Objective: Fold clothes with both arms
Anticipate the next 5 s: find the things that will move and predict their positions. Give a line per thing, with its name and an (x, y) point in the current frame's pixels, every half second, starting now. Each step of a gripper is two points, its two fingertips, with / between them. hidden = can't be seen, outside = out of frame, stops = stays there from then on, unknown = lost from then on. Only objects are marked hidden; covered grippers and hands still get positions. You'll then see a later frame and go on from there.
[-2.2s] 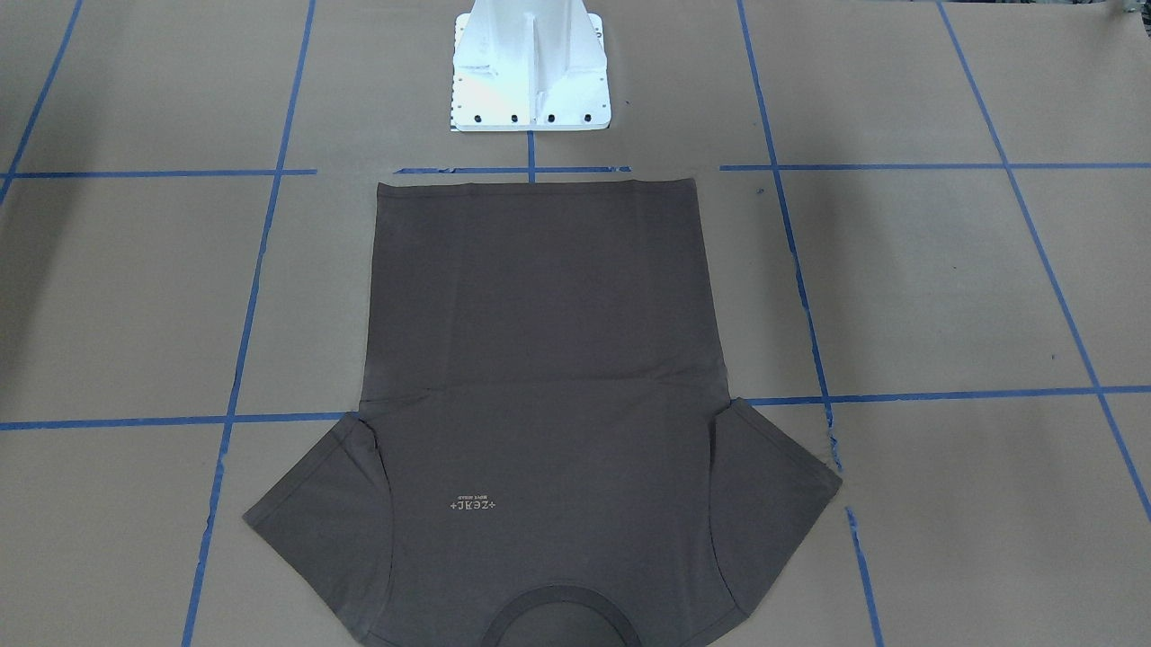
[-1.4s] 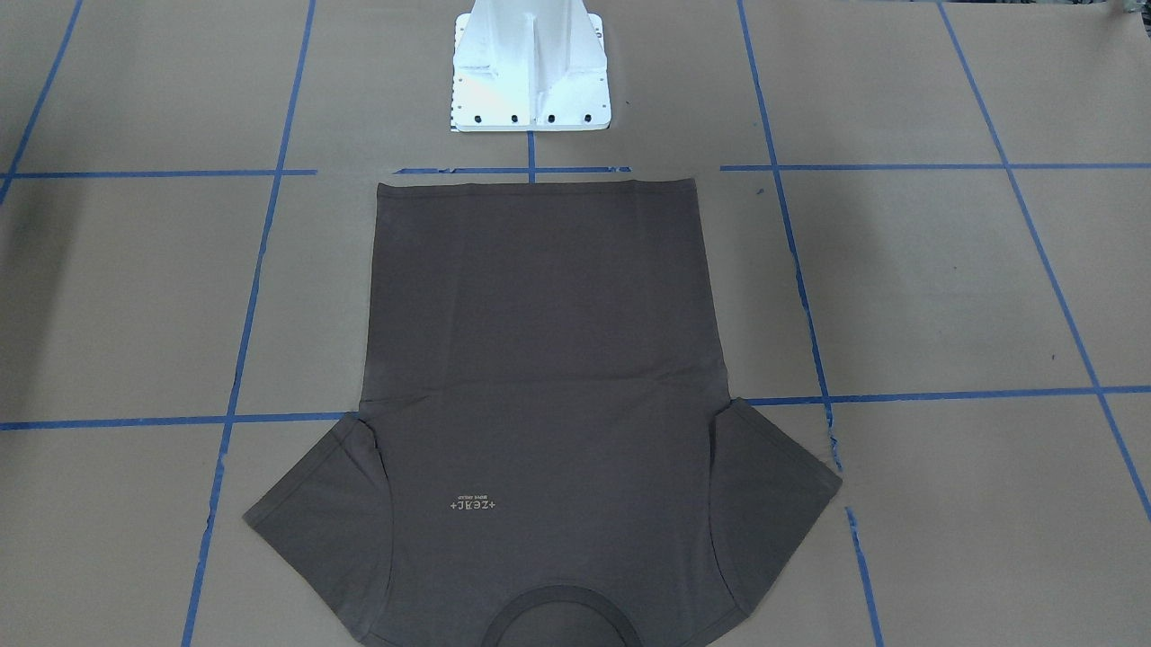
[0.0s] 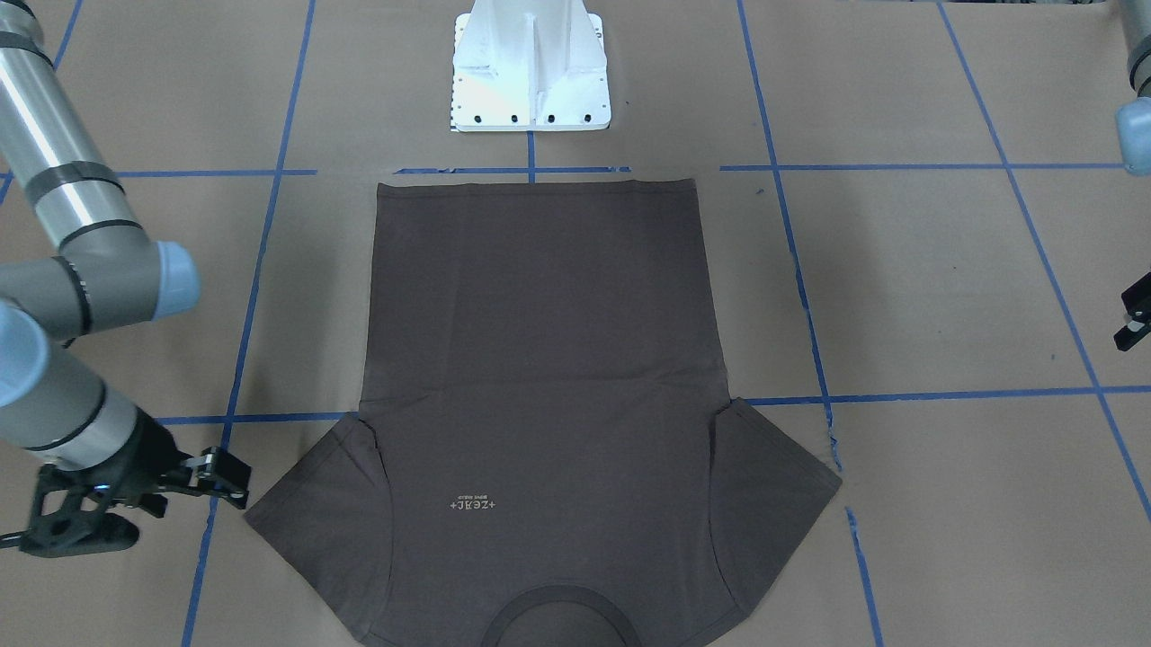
robot's left gripper: outside/(1122, 347) outside/(1119, 350) outside/(1119, 349) outside/(1119, 349) outside/(1120, 350) outside/(1120, 351) outside/(1120, 351) outside/(1119, 352) outside/(1109, 361) (1026, 409)/(950, 393) (904, 442)/(836, 441)
robot's right gripper: (239, 501)/(164, 509) (291, 507)/(219, 513) (290, 507)/(221, 512) (281, 511)/(235, 514) (271, 516)/(267, 517) (304, 524)/(303, 524) (402, 513)/(401, 513) (437, 505)/(436, 506) (463, 496)/(446, 500) (489, 418)/(416, 428) (402, 362)/(329, 381)

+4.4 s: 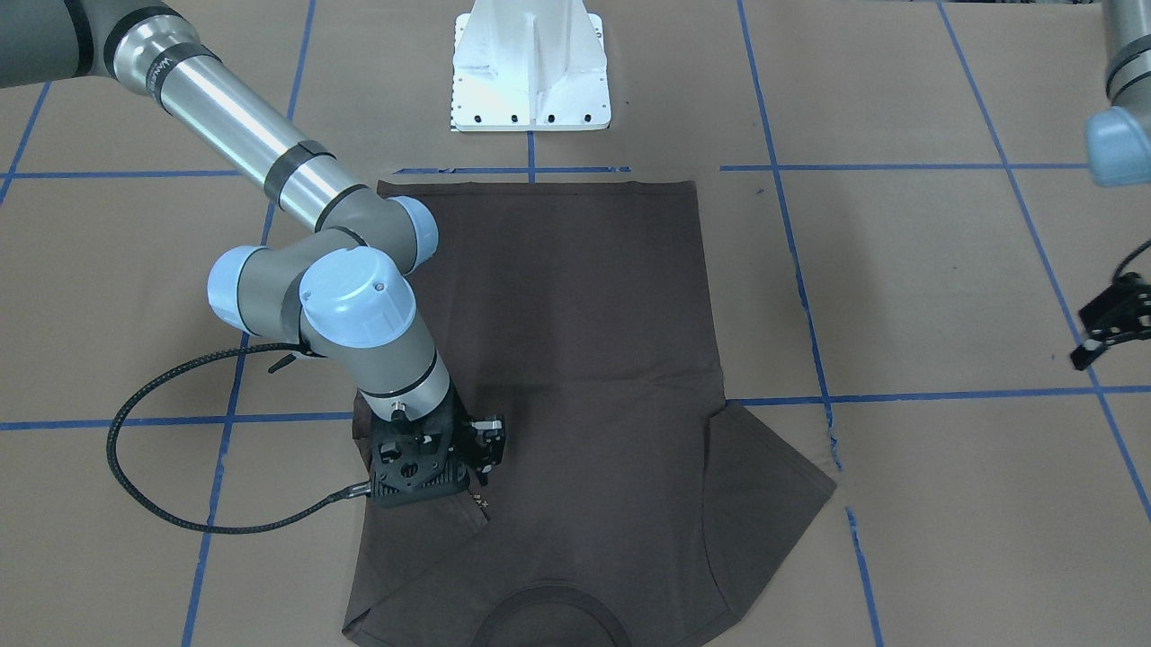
robot's left gripper: (1083, 402)/(1004, 381) (917, 432)/(848, 428) (891, 462)/(827, 467) (858, 475)/(796, 484) (853, 481)/(792, 490) (851, 485)/(796, 494) (831, 494)/(810, 497) (801, 496)/(800, 496) (699, 503)/(697, 503) (639, 496)/(637, 497) (623, 507)/(622, 507)
robot's right gripper: (493, 443)/(433, 453) (422, 369)/(348, 384) (387, 351)/(314, 376) (386, 351)/(314, 378) (391, 351)/(318, 376) (388, 353)/(314, 378) (386, 355)/(311, 379) (384, 356)/(310, 380) (385, 353)/(311, 378) (377, 355)/(302, 379) (372, 359)/(297, 382)

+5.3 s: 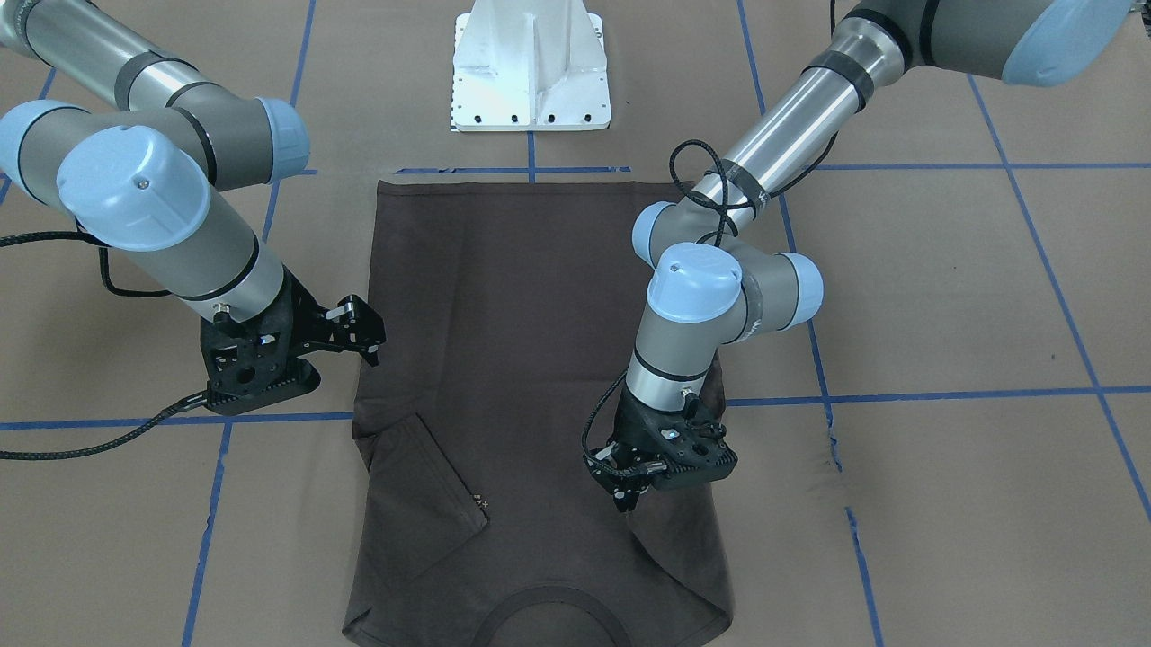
robot's left gripper: (625, 506)/(616, 507) (653, 454)/(596, 458) (730, 349)/(663, 343) (762, 267)/(690, 256) (760, 253)/(687, 238) (762, 253)/(689, 239) (762, 253)/(689, 239) (764, 253)/(691, 239) (765, 254)/(692, 240) (776, 247)/(706, 238) (734, 189)/(680, 196)
robot's right gripper: (370, 361)/(295, 383) (378, 349)/(304, 358) (386, 269)/(322, 272) (405, 201)/(352, 202) (405, 189)/(354, 187) (418, 191)/(368, 187) (414, 192)/(366, 188) (404, 195)/(371, 192) (387, 194)/(385, 193) (392, 187)/(390, 187) (393, 180)/(392, 180)

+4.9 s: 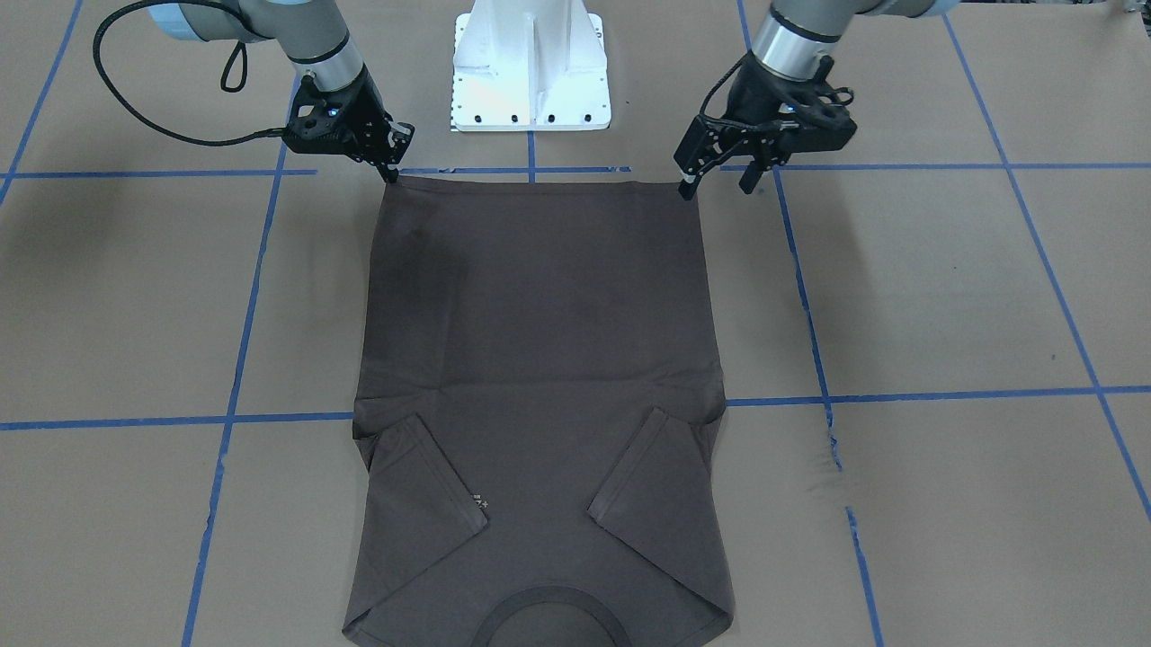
dark brown T-shirt: (540, 424) (540, 424) (540, 424) (540, 424) (540, 424) (540, 424) (540, 424) (540, 424) (541, 417) (532, 362) (525, 324)
robot's left gripper: (742, 194)/(686, 199) (702, 170)/(658, 186) (704, 174)/(663, 193) (704, 180)/(667, 199) (704, 183)/(670, 200) (702, 186)/(672, 201) (695, 191)/(679, 200) (686, 195)/(685, 195) (687, 179)/(686, 180) (680, 130)/(679, 130) (672, 80)/(671, 80)
robot's right gripper: (394, 180)/(392, 180) (391, 181)/(389, 181) (394, 181)/(392, 181) (396, 181)/(394, 181) (398, 180)/(396, 180) (397, 181)/(396, 181) (395, 182)/(394, 182) (395, 182)/(393, 182) (393, 173)/(391, 173) (370, 120)/(368, 121) (360, 84)/(358, 85)

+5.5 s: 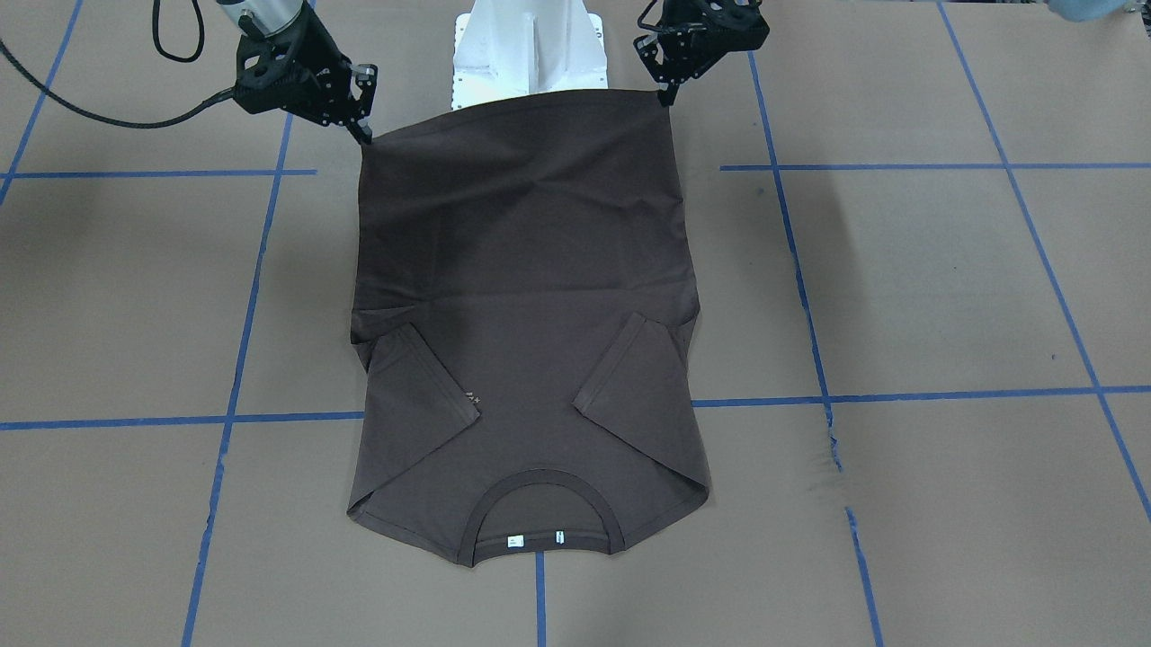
dark brown T-shirt: (525, 331) (527, 385) (527, 405) (527, 418) stops
robot's left gripper: (665, 106)/(664, 106) (704, 204)/(703, 204) (712, 301)/(711, 301) (742, 393)/(741, 394) (745, 435)/(744, 435) (739, 451)/(737, 452) (743, 466)/(742, 466) (735, 468)/(734, 468) (752, 462)/(717, 473) (772, 449)/(707, 467) (768, 428)/(700, 446)
robot's right gripper: (368, 143)/(367, 143) (353, 259)/(351, 260) (330, 366)/(327, 367) (324, 448)/(322, 448) (330, 491)/(328, 492) (335, 510)/(333, 510) (328, 516)/(325, 516) (333, 514)/(331, 514) (355, 499)/(309, 504) (369, 404)/(300, 415) (389, 338)/(326, 349)

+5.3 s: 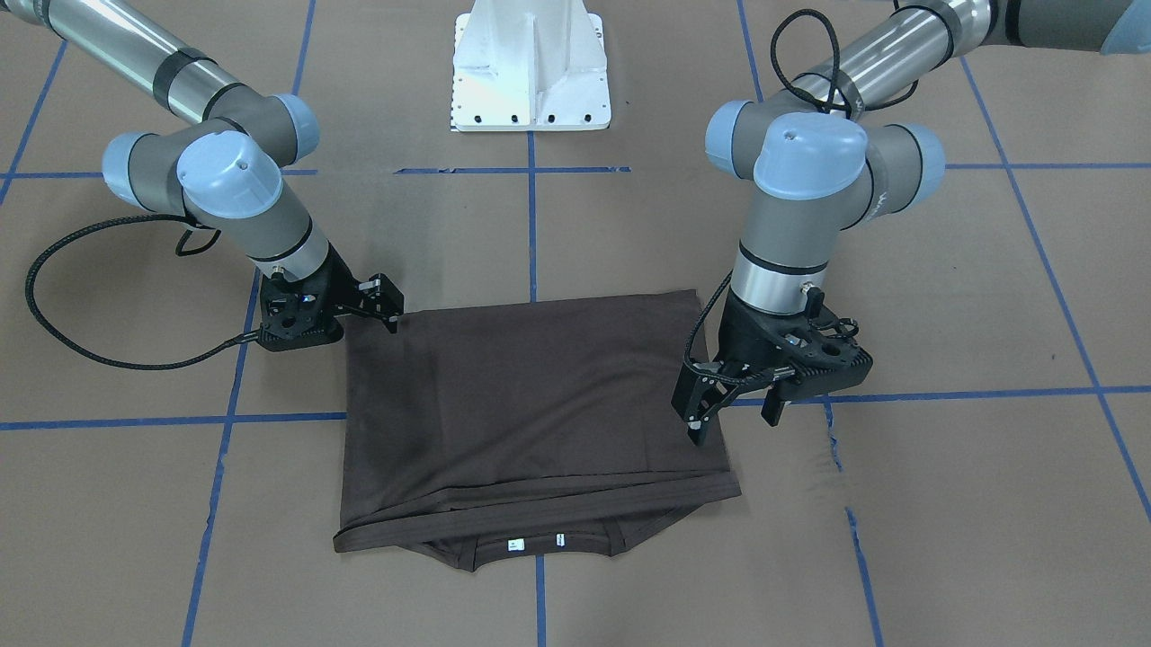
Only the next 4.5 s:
dark brown T-shirt: (529, 426) (529, 426) (524, 419) (461, 341) (431, 275) (427, 256) stops
robot's left gripper: (766, 425)/(698, 442) (764, 423)/(696, 441) (761, 421)/(694, 439) (755, 413)/(688, 431) (739, 387)/(675, 402) (696, 334)/(635, 347) (630, 231)/(586, 250) (623, 234)/(586, 253) (627, 245)/(594, 262) (626, 249)/(597, 265)
robot's right gripper: (393, 329)/(331, 339) (386, 331)/(342, 337) (367, 319)/(366, 320) (347, 205)/(346, 206) (380, 116)/(379, 116) (409, 89)/(375, 99) (416, 111)/(361, 129) (414, 120)/(358, 139) stops

